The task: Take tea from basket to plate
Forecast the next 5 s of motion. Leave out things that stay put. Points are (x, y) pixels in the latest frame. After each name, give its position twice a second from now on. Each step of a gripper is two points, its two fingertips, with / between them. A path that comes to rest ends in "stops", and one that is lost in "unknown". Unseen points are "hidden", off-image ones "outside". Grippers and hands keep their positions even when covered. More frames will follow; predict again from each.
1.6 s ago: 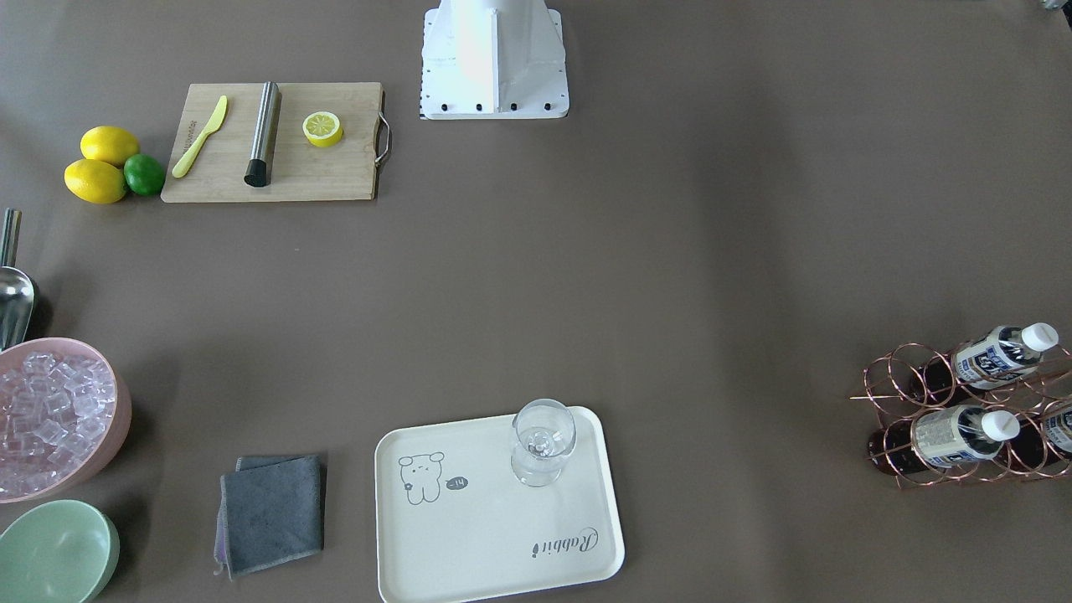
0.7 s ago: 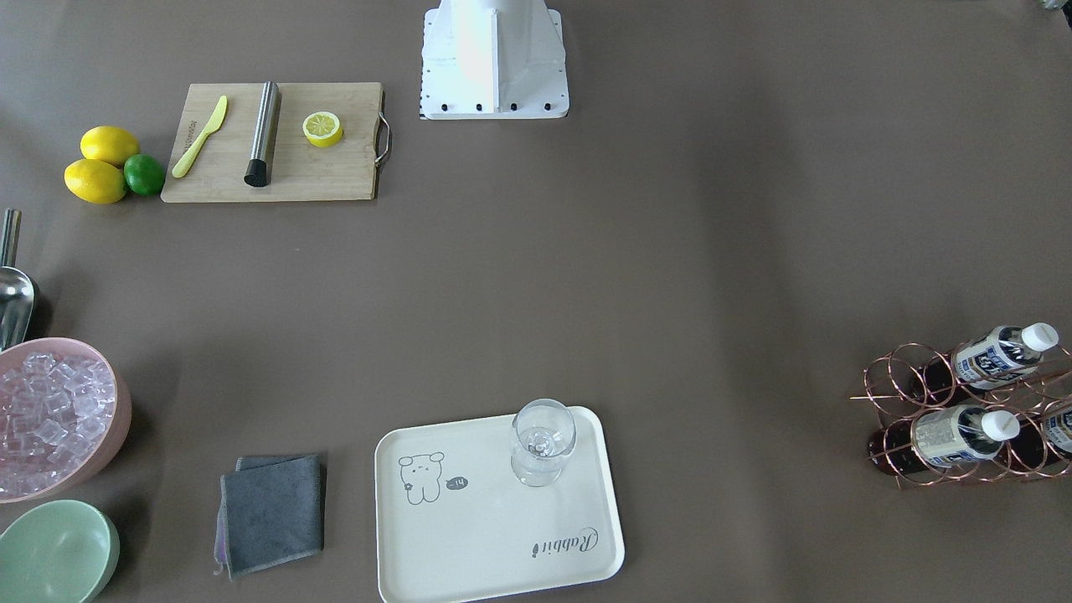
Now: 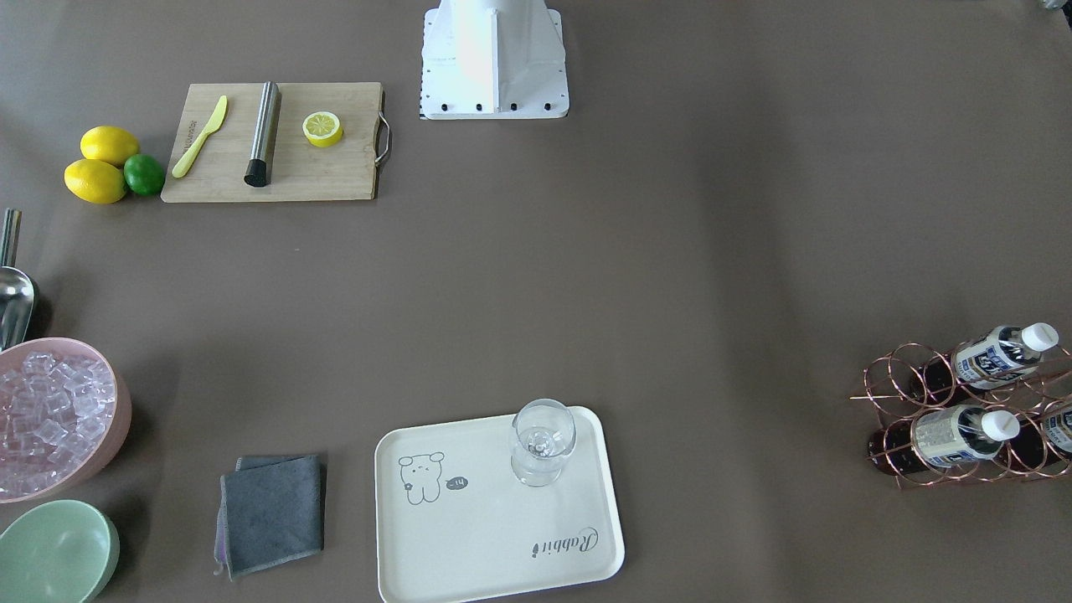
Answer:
copper wire basket: (982, 414) (982, 414) (982, 414) (982, 414) (982, 414) (982, 414) (982, 414) (981, 413) (980, 394) (937, 356) (818, 290)
tea bottle with white cap: (941, 441) (941, 441) (941, 441) (941, 441) (941, 441) (941, 441) (941, 441) (941, 440) (941, 422) (894, 390) (766, 325)
tea bottle with white cap: (982, 363) (982, 363) (982, 363) (982, 363) (982, 363) (982, 363) (982, 363) (982, 363) (983, 344) (942, 305) (822, 246)
tea bottle with white cap: (1064, 432) (1064, 432) (1064, 432) (1064, 432) (1064, 432) (1064, 432) (1064, 432) (1064, 431) (1062, 407) (1017, 373) (902, 311)
robot's left gripper: outside outside outside outside outside outside outside outside outside outside (942, 184)/(952, 203)

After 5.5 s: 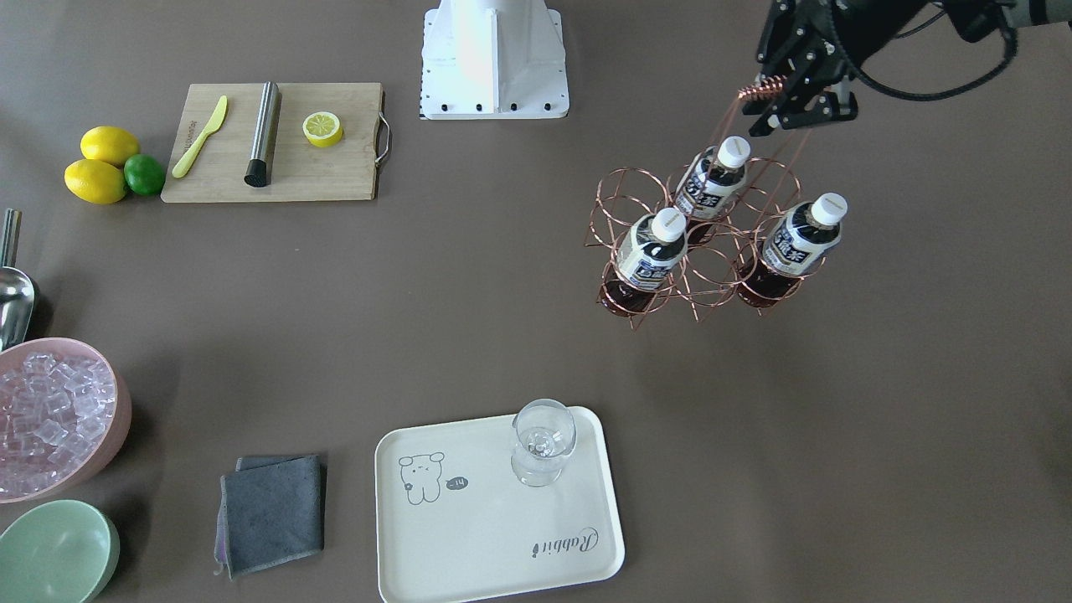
copper wire basket: (703, 226) (578, 157) (557, 159) (569, 187) (569, 207) (554, 211) (537, 213) (516, 201) (500, 191) (496, 187) (492, 181)
tea bottle with white cap: (643, 263) (515, 193) (488, 194) (499, 222) (503, 244) (487, 248) (471, 250) (458, 241) (447, 233) (437, 224) (428, 216)
tea bottle with white cap: (707, 189) (580, 127) (552, 128) (562, 156) (563, 179) (547, 184) (530, 186) (510, 174) (493, 164) stops
tea bottle with white cap: (791, 251) (653, 186) (630, 179) (644, 201) (643, 223) (625, 229) (606, 233) (586, 216) (570, 205) (563, 209) (557, 208)
robot's left gripper: (745, 116)/(752, 134) (576, 85)/(579, 102) (540, 58)/(544, 75) (557, 68)/(562, 86) (560, 98)/(564, 115) (538, 107)/(542, 124) (523, 115)/(526, 132) (504, 119)/(506, 135) (500, 114)/(502, 131) (492, 102)/(494, 119) (485, 96)/(486, 113)
robot's right gripper: outside outside outside outside outside outside outside outside (38, 241)/outside (143, 230)/(103, 289) (198, 211)/(167, 277)

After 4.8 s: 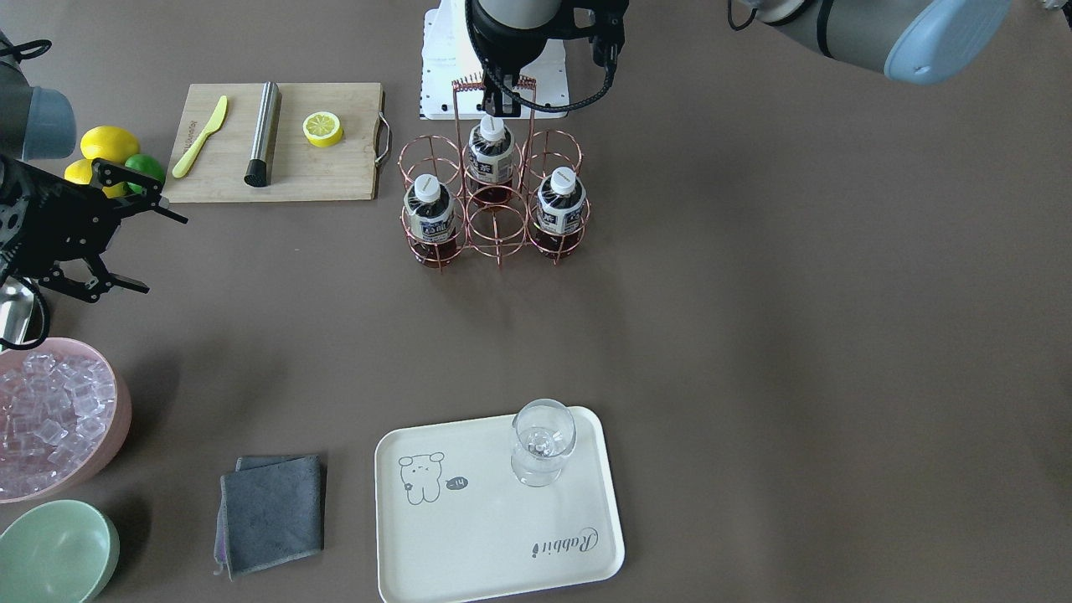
copper wire basket: (494, 184) (488, 176) (483, 168) (477, 161) (477, 160) (477, 159) (476, 158) (476, 157) (473, 153) stops
tea bottle with white cap: (431, 219) (425, 210) (419, 200) (414, 191) (414, 191) (413, 190) (412, 188) (410, 186) (408, 182) (406, 179) (400, 172)
tea bottle with white cap: (489, 161) (484, 153) (480, 145) (476, 137) (473, 136) (472, 135) (471, 134) (471, 132) stops
tea bottle with white cap: (559, 211) (553, 203) (546, 195) (539, 187) (538, 185) (537, 183) (536, 181) (534, 179) stops
robot's left gripper: (487, 97)/(488, 114) (482, 92)/(483, 109) (474, 80)/(475, 97) (470, 75)/(470, 91) (467, 70)/(467, 86) (462, 63)/(462, 80) (459, 58)/(459, 74) stops
robot's right gripper: (185, 221)/(149, 285) (220, 193)/(196, 261) (237, 169)/(219, 236) (355, 141)/(334, 208) (412, 121)/(391, 187) (432, 123)/(411, 186) (430, 130)/(410, 189) (434, 125)/(414, 181) (425, 119)/(406, 174) (422, 125)/(407, 171) (416, 136)/(409, 156)

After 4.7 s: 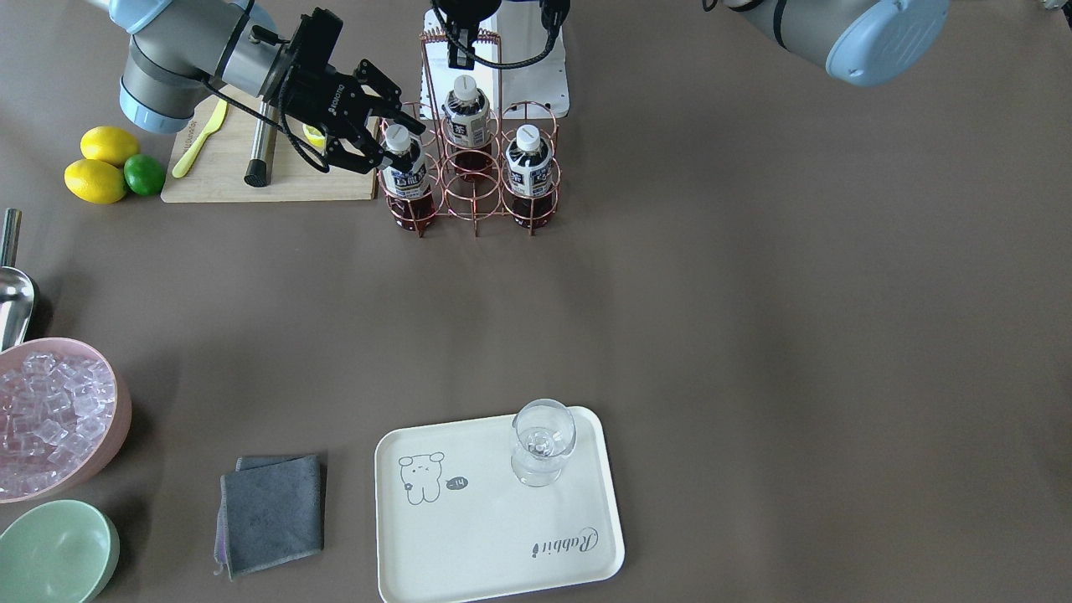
copper wire basket: (471, 147) (470, 147) (469, 147) (467, 147) (464, 146) (501, 161) (538, 176) (581, 194) (759, 264) (909, 316) (935, 292)
tea bottle with white cap: (405, 178) (398, 169) (390, 160) (343, 165) (290, 172) (297, 268) (304, 364) (313, 456) (352, 474) (386, 488) (398, 482)
tea bottle with white cap: (466, 126) (465, 126) (464, 127) (465, 127) (467, 127) (504, 141) (541, 155) (584, 171) (756, 236) (906, 285) (953, 265)
tea bottle with white cap: (528, 176) (527, 176) (526, 176) (524, 178) (521, 181) (561, 198) (601, 215) (649, 235) (836, 305) (991, 360) (1003, 345)
robot's left gripper: (455, 51)/(454, 67) (455, 51)/(455, 67) (455, 51)/(455, 67) (455, 51)/(455, 67) (454, 50)/(454, 66) (474, 51)/(474, 67) (532, 62)/(534, 79) (619, 92)/(619, 109) (785, 145)/(786, 164) (1013, 196)/(1013, 216) outside
robot's right gripper: (423, 132)/(410, 168) (409, 130)/(403, 150) (392, 114)/(385, 135) (352, 104)/(343, 127) (283, 122)/(270, 148) (270, 194)/(252, 220) (292, 307)/(269, 333) (320, 421)/(293, 448) (377, 461)/(351, 485) (400, 460)/(375, 482) (413, 457)/(389, 478)

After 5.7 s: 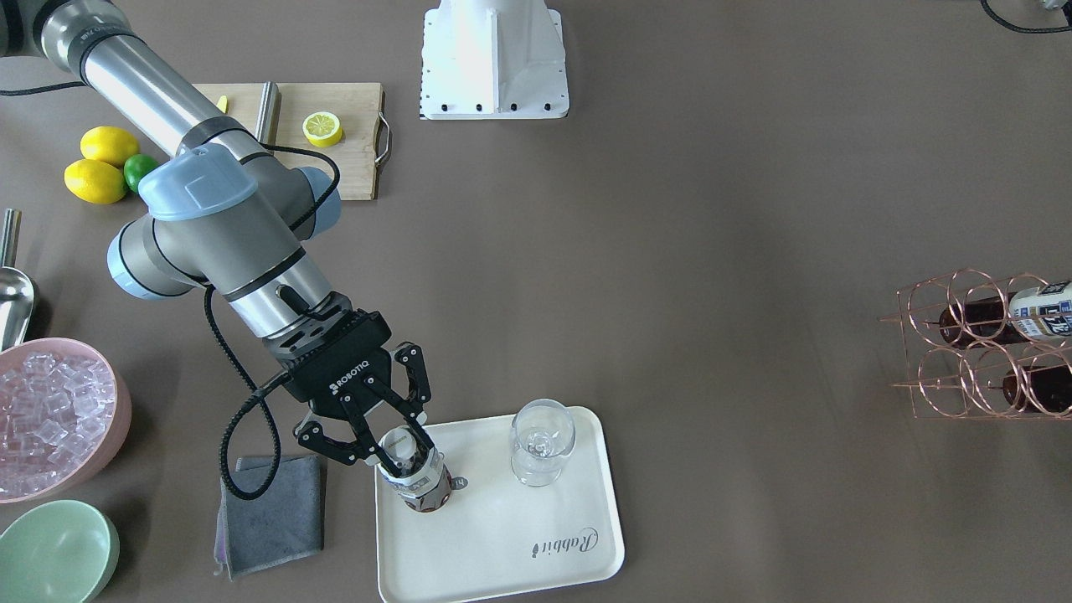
copper wire basket: (1005, 347) (1030, 413) (1034, 440) (1028, 446) (1022, 452) stops
tea bottle with white cap: (1027, 315) (1056, 376) (1058, 399) (1047, 401) (1035, 404) (1038, 410) (1041, 416) stops
robot's right gripper: (427, 447)/(402, 469) (444, 418)/(380, 475) (414, 402)/(350, 466) (200, 356)/(130, 423) outside outside outside outside outside outside outside

